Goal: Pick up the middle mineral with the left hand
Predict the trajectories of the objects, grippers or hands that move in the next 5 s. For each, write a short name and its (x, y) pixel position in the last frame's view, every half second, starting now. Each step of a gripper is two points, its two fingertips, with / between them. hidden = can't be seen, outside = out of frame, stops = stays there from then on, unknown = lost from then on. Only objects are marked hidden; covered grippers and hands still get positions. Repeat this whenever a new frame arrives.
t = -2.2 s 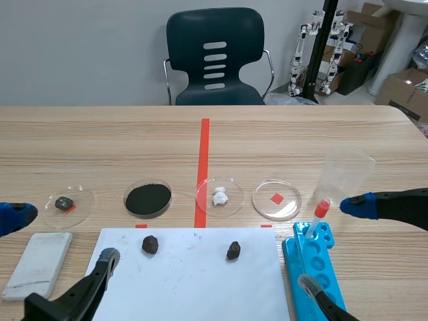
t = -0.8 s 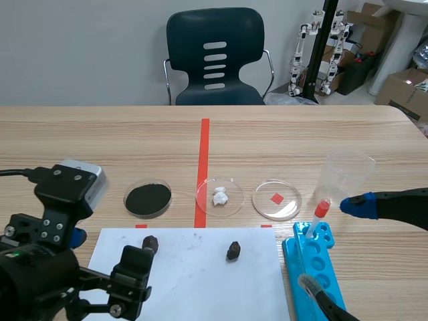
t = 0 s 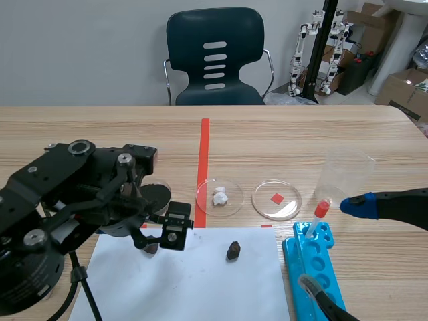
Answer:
dark brown mineral rock: (150, 245) (150, 245) (150, 245) hidden hidden (155, 237) (155, 241) (154, 245) (154, 246) (154, 246) hidden
robot's left gripper: (116, 228)/(166, 231) (123, 237)/(171, 239) (131, 244)/(169, 245) (146, 243)/(162, 243) (154, 233)/(157, 233) (155, 232)/(157, 232) (140, 239)/(169, 239) (126, 233)/(164, 234) (134, 242)/(171, 243) (133, 243)/(169, 244) (146, 243)/(167, 243)

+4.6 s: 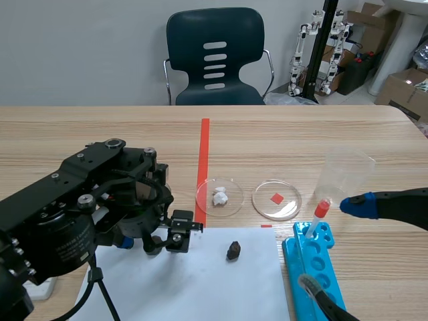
dark brown mineral rock: (154, 246) hidden hidden hidden hidden (96, 205) (93, 212) (91, 216) stops
robot's left gripper: (135, 243)/(170, 244) (148, 243)/(164, 243) (151, 243)/(161, 243) (148, 232)/(156, 233) (122, 213)/(131, 214) (106, 207)/(115, 210) (83, 215)/(93, 222) stops

